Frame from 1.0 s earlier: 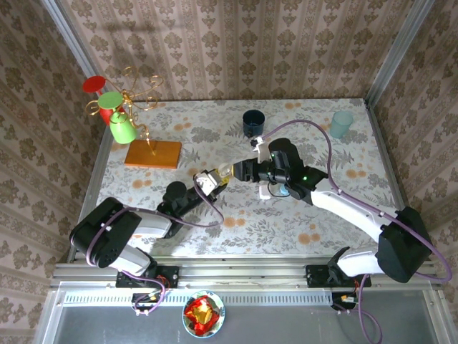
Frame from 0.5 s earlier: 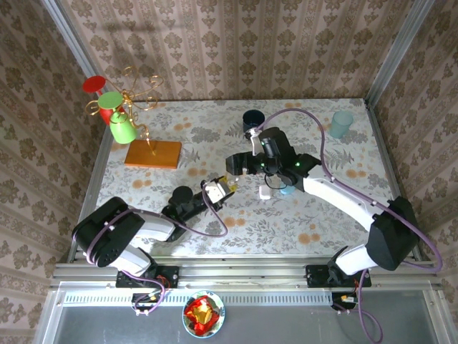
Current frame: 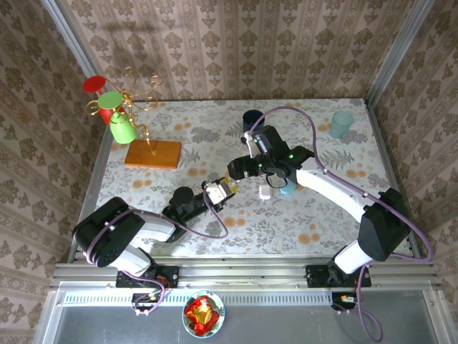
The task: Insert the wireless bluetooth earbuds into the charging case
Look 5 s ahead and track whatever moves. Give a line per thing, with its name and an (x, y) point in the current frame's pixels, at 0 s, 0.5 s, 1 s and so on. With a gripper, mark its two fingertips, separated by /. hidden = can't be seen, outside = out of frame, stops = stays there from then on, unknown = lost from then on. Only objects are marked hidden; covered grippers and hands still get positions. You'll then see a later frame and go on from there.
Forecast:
round white charging case: (232, 181) (233, 181) (239, 194) (241, 199) (239, 199) (244, 182) (238, 183) (232, 185) stops
robot's left gripper: (234, 181)/(237, 184) (234, 181)/(236, 185) (242, 195)/(243, 199) (245, 198)/(246, 203) (244, 196)/(245, 204) (223, 183)/(233, 207) (213, 185)/(226, 209) (211, 190)/(223, 214) (207, 187)/(221, 209) (182, 168)/(205, 183) (147, 164)/(174, 169)
robot's right gripper: (232, 170)/(251, 164) (238, 175)/(257, 167) (254, 195)/(263, 175) (247, 206)/(247, 193) (245, 202)/(245, 196) (247, 185)/(249, 181) (239, 184)/(242, 183) (231, 186)/(234, 185) (231, 186)/(239, 183) (250, 165)/(269, 158) (301, 164)/(326, 162)

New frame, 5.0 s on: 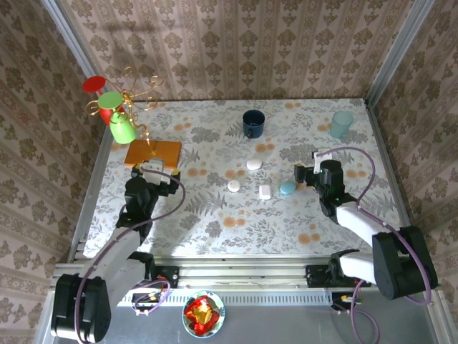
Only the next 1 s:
robot's left gripper: (147, 164)/(174, 169) (144, 164)/(169, 167) (139, 163)/(163, 163)

